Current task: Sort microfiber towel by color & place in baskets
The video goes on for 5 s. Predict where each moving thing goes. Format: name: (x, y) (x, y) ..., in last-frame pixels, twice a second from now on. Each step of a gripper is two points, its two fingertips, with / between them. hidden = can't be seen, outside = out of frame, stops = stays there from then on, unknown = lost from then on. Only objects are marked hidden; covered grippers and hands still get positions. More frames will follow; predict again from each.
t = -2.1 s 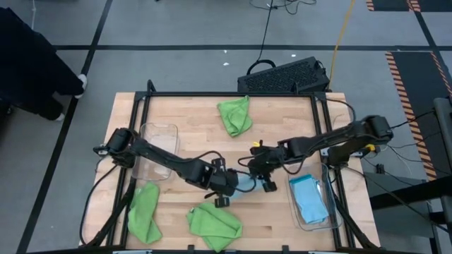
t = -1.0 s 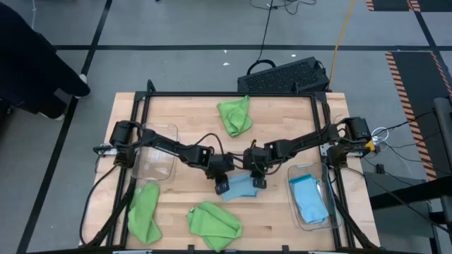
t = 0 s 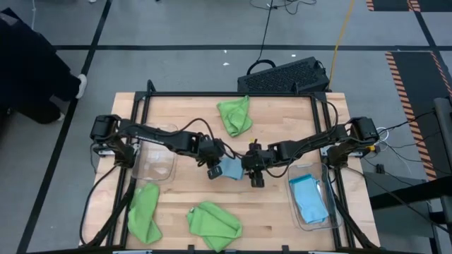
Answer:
robot's left gripper: (219, 159)/(220, 161) (218, 159)/(219, 161) (220, 163)/(222, 163) (220, 158)/(225, 160) (208, 155)/(209, 163) (217, 160)/(217, 167) (217, 153)/(217, 161) (218, 155)/(218, 156) (221, 175)/(221, 176) (203, 170)/(203, 170) (222, 176)/(222, 176)
robot's right gripper: (245, 174)/(244, 165) (257, 162)/(258, 153) (252, 158)/(253, 149) (251, 157)/(253, 148) (251, 156)/(252, 147) (256, 158)/(257, 149) (249, 159)/(250, 150) (249, 158)/(250, 150) (249, 159)/(251, 150) (241, 169)/(241, 160) (240, 175)/(239, 166)

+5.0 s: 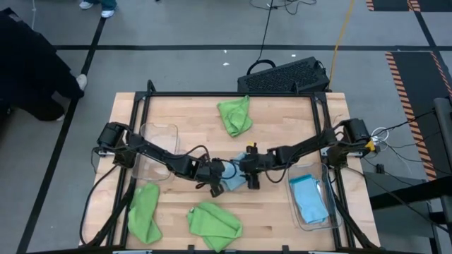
light blue microfiber towel: (234, 171) (235, 171) (232, 171) (233, 172) (238, 173) (239, 175) (244, 172) (249, 171) (249, 181) stops
robot's left gripper: (222, 176)/(222, 176) (217, 175)/(217, 175) (210, 176)/(210, 176) (213, 179)/(213, 180) (226, 185)/(226, 185) (227, 186)/(227, 187) (235, 181)/(235, 181) (235, 173)/(235, 174) (233, 172)/(233, 173) (229, 170)/(231, 176) (234, 177)/(237, 183)
robot's right gripper: (240, 175)/(239, 166) (253, 169)/(252, 160) (247, 168)/(247, 159) (248, 173)/(247, 165) (252, 163)/(252, 155) (251, 186)/(246, 178) (248, 183)/(246, 180) (252, 171)/(252, 171) (245, 185)/(245, 185) (245, 189)/(243, 182) (257, 190)/(254, 180)

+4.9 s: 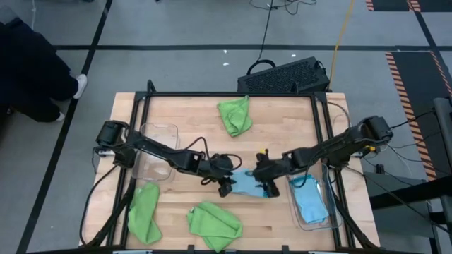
light blue microfiber towel: (249, 183) (245, 179) (242, 179) (240, 179) (241, 180) (243, 180) (244, 177) (246, 176) (252, 182) (250, 181) (244, 178)
robot's left gripper: (233, 175)/(236, 182) (231, 188)/(233, 195) (231, 182)/(233, 188) (230, 168)/(233, 174) (221, 172)/(224, 178) (223, 178)/(224, 182) (226, 175)/(226, 176) (227, 169)/(228, 172) (236, 167)/(238, 170) (244, 162)/(244, 172) (234, 165)/(236, 175)
robot's right gripper: (255, 186)/(253, 175) (266, 181)/(264, 171) (264, 177)/(263, 166) (248, 172)/(246, 162) (254, 176)/(251, 168) (256, 175)/(253, 170) (260, 173)/(260, 173) (264, 174)/(263, 173) (264, 175)/(264, 174) (262, 175)/(261, 175) (251, 171)/(251, 170)

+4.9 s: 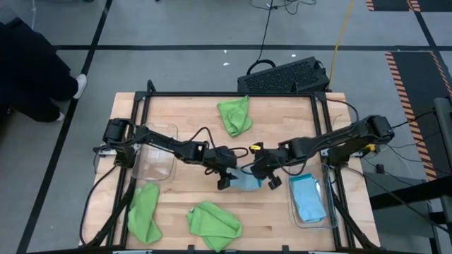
light blue microfiber towel: (244, 179) (246, 178) (249, 169) (251, 153) (253, 150) (253, 150) (254, 149) (256, 148) (257, 148) (255, 152) (269, 166)
robot's left gripper: (237, 168)/(237, 178) (234, 169)/(236, 178) (232, 172)/(235, 181) (231, 177)/(234, 185) (231, 176)/(234, 185) (232, 174)/(235, 183) (238, 154)/(243, 161) (211, 146)/(218, 153) (212, 107)/(221, 112) (218, 91)/(225, 100) (196, 113)/(201, 124)
robot's right gripper: (252, 171)/(252, 170) (256, 172)/(255, 172) (261, 160)/(261, 160) (268, 149)/(269, 145) (255, 147)/(259, 139) (252, 147)/(256, 140) (252, 148)/(254, 146) (254, 144)/(254, 143) (256, 137)/(256, 137) (260, 147)/(260, 147) (238, 166)/(238, 165)

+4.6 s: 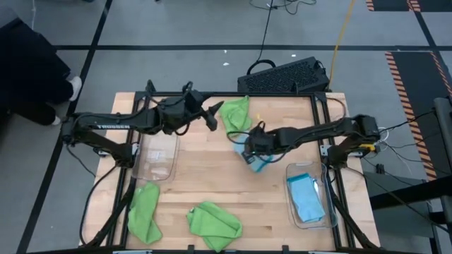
light blue microfiber towel: (254, 152) (273, 170) (292, 187) (298, 192) (304, 196) (310, 197) (286, 193) (289, 193) (300, 195) (308, 195) (311, 197)
robot's left gripper: (217, 92)/(225, 101) (189, 117)/(194, 128) (179, 111)/(185, 122) (199, 122)/(205, 132) (224, 131)/(229, 143) (231, 123)/(238, 135) (231, 123)/(237, 135) (225, 126)/(231, 138) (223, 128)/(229, 140) (223, 123)/(230, 136) (223, 121)/(229, 133)
robot's right gripper: (255, 146)/(255, 146) (239, 172)/(240, 172) (272, 196)/(273, 196) (299, 193)/(299, 193) (305, 195)/(306, 195) (315, 194)/(316, 193) (294, 194)/(295, 194) (278, 199)/(278, 199) (307, 197)/(308, 197) (311, 193)/(312, 193) (321, 195)/(325, 192)

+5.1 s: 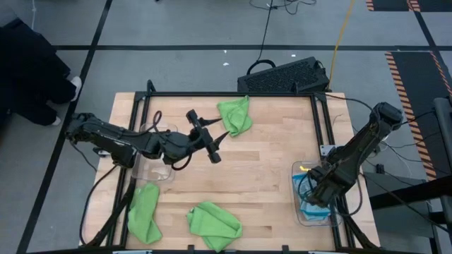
robot's left gripper: (223, 119)/(230, 131) (224, 111)/(231, 123) (229, 117)/(235, 130) (230, 114)/(236, 128) (230, 112)/(236, 126) (229, 110)/(236, 124) (229, 112)/(235, 125) (225, 112)/(232, 125) (224, 121)/(231, 134) (229, 121)/(238, 132) (231, 121)/(239, 133)
robot's right gripper: (320, 196)/(326, 192) (307, 200)/(313, 195) (309, 217)/(313, 211) (303, 197)/(309, 193) (304, 187)/(311, 184) (306, 180)/(314, 178) (306, 180)/(314, 177) (309, 180)/(309, 180) (313, 176)/(313, 176) (319, 168)/(319, 168) (314, 180)/(320, 178)

